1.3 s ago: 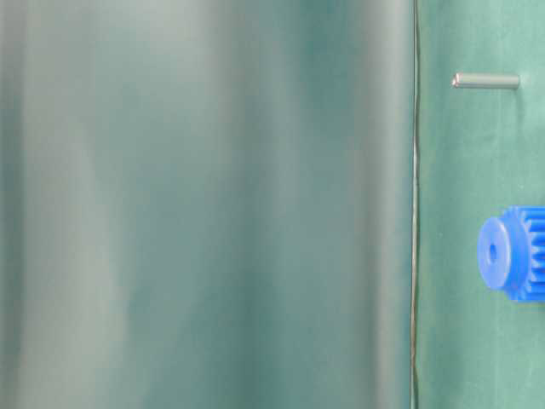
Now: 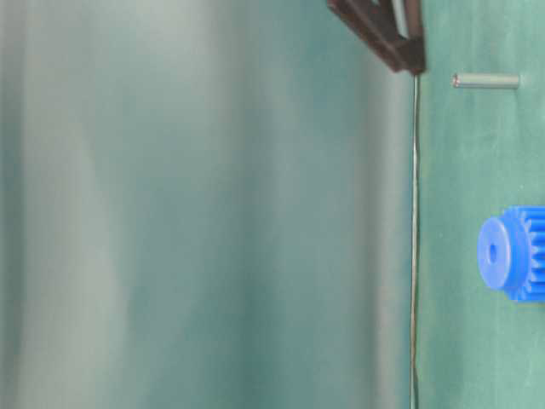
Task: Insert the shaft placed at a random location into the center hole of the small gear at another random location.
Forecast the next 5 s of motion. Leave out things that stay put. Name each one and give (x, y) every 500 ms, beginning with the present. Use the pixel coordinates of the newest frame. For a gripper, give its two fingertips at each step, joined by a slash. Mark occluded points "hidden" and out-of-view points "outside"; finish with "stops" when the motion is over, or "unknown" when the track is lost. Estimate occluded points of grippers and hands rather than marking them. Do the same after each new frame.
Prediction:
silver metal shaft: (486, 81) (472, 83) (459, 86) (445, 89) (421, 90) (425, 132) (432, 212) (439, 256) (453, 258) (463, 256) (447, 254)
black robot gripper: (420, 72)/(399, 69) (420, 79)/(405, 76) (421, 87)/(412, 82) (421, 94)/(418, 89) (399, 97)/(395, 91) (400, 138)/(397, 132) (404, 220)/(401, 213) (409, 264)/(406, 257) (422, 268)/(419, 261) (433, 267)/(430, 261) (418, 264)/(415, 257)

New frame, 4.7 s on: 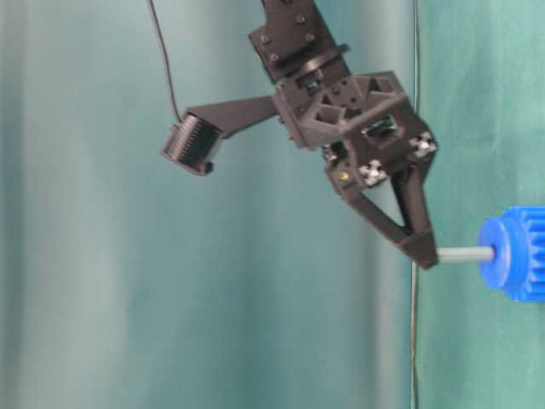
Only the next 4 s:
silver metal shaft: (460, 255) (436, 253) (472, 253) (506, 253) (514, 253) stops
black robot gripper: (430, 265)/(427, 258) (408, 262)/(405, 256) (443, 265)/(440, 258) (477, 261)/(474, 255) (486, 262)/(483, 255) (489, 264)/(481, 254) (480, 268)/(462, 251) (428, 249)/(411, 235) (428, 213)/(408, 202)

